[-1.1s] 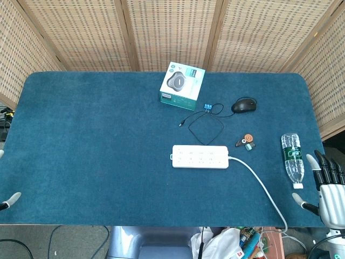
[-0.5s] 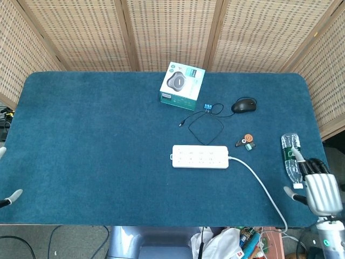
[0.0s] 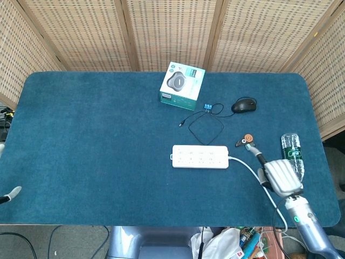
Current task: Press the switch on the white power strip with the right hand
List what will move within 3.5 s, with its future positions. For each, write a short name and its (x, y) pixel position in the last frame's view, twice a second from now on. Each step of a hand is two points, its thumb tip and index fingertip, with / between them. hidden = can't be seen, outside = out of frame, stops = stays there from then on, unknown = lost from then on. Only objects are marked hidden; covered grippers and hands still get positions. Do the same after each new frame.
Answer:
right robot hand: (260, 170)/(248, 146) (239, 169)/(229, 156) (228, 167)/(219, 156) (226, 166)/(218, 156) (226, 165)/(219, 155) (226, 165)/(218, 155) (227, 162)/(219, 152) (229, 157)/(220, 146)

